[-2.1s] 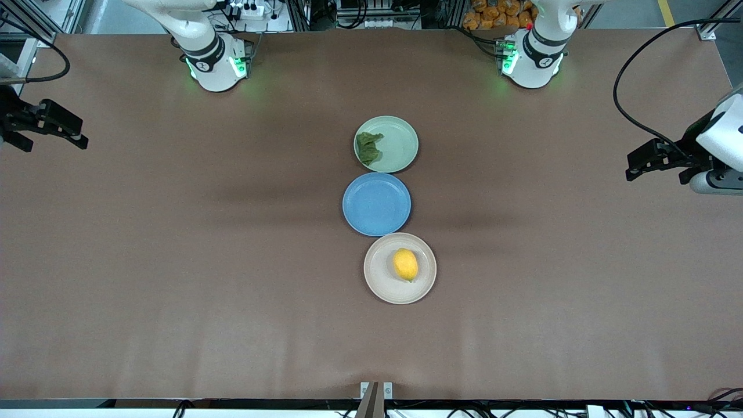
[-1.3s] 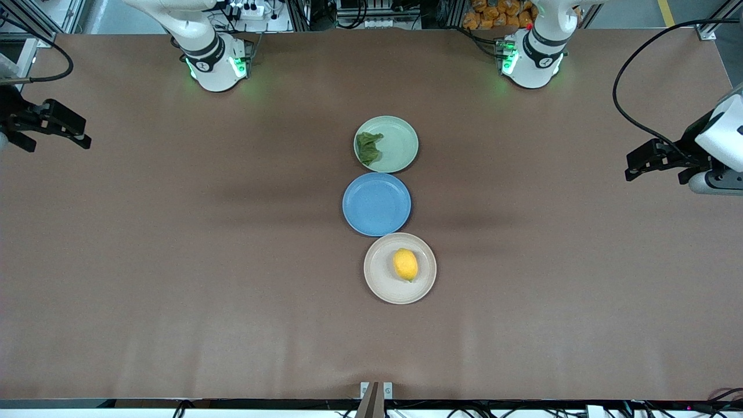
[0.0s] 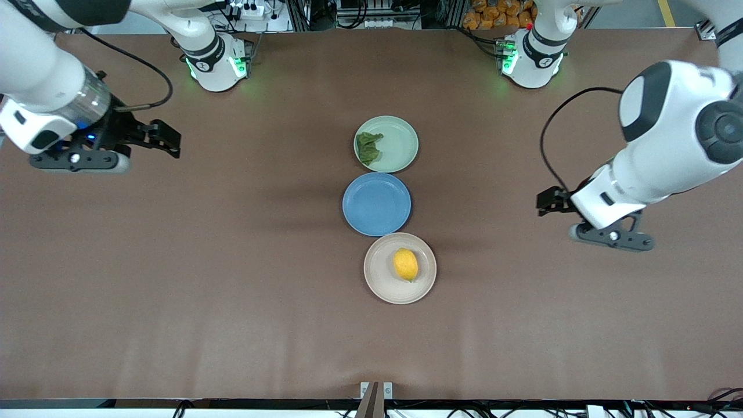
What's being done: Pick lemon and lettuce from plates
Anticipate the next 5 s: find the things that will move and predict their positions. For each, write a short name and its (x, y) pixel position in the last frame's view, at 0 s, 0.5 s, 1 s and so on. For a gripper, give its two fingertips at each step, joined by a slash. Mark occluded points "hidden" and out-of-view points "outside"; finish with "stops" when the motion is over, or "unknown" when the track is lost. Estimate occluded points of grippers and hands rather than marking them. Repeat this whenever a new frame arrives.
robot's left gripper: (540, 214)/(581, 221) (471, 235)/(507, 242) (418, 243)/(451, 245) (402, 251)/(433, 249) (396, 259)/(426, 257) (390, 261)/(420, 258) (389, 265)/(418, 261) (390, 267)/(418, 264) (389, 268)/(418, 265) stops
robot's right gripper: (132, 154)/(177, 154) (212, 157)/(252, 162) (265, 154)/(301, 162) (306, 167)/(337, 179) (322, 173)/(350, 186) (331, 169)/(358, 182) (347, 148)/(372, 162) (349, 136)/(373, 152) (351, 139)/(375, 154) stops

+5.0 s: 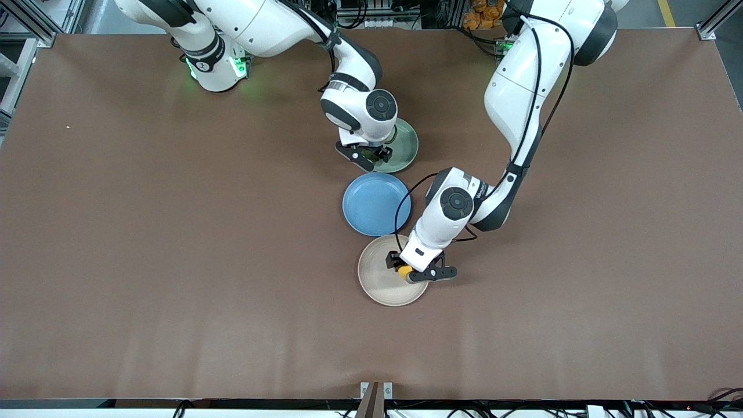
yellow lemon: (407, 266) (410, 267) (445, 269) (479, 262) (525, 261) (545, 256) (541, 252) (537, 254) stops
green lettuce leaf: (369, 147) (369, 147) (373, 149) (373, 149) (373, 147) (369, 152) (348, 173) (300, 204) (244, 221) (185, 236) (169, 248)
robot's left gripper: (395, 269)/(413, 267) (397, 270)/(415, 268) (428, 271)/(449, 267) (465, 263)/(486, 260) (510, 262)/(532, 261) (532, 256)/(553, 255) (527, 254)/(547, 253) (525, 257)/(544, 256) (523, 260)/(552, 258) (529, 264)/(560, 261) (546, 255)/(581, 252)
robot's right gripper: (355, 142)/(378, 158) (356, 142)/(379, 158) (357, 141)/(380, 157) (359, 144)/(376, 156) (367, 152)/(368, 153) (369, 158)/(371, 158) (346, 178)/(346, 179) (301, 200)/(302, 201) (243, 220)/(245, 220) (184, 235)/(185, 235) (168, 247)/(170, 247)

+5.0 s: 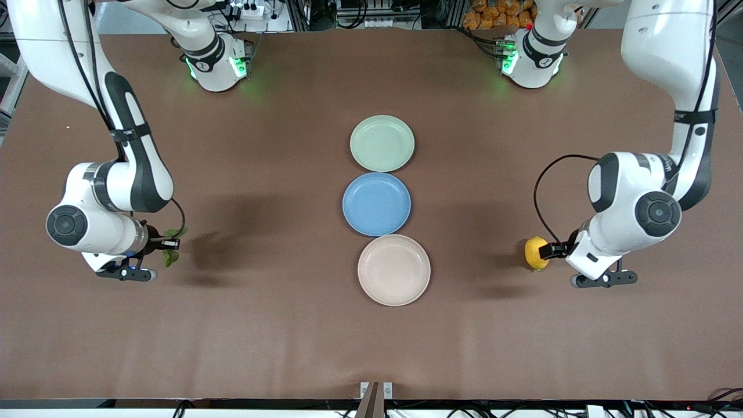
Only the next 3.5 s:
green lettuce leaf: (169, 247) (169, 265) stops
robot's left gripper: (546, 257)/(580, 253) (548, 236)/(583, 232) (551, 220)/(588, 217) (573, 200)/(614, 198) (594, 180)/(639, 177) (599, 174)/(646, 172) (612, 174)/(660, 173) (611, 174)/(660, 173)
robot's right gripper: (169, 246)/(171, 246) (150, 250)/(171, 254) (133, 236)/(167, 240) (119, 221)/(156, 221) (87, 206)/(129, 204) (57, 187)/(104, 185) (29, 158)/(78, 157) (34, 143)/(82, 141)

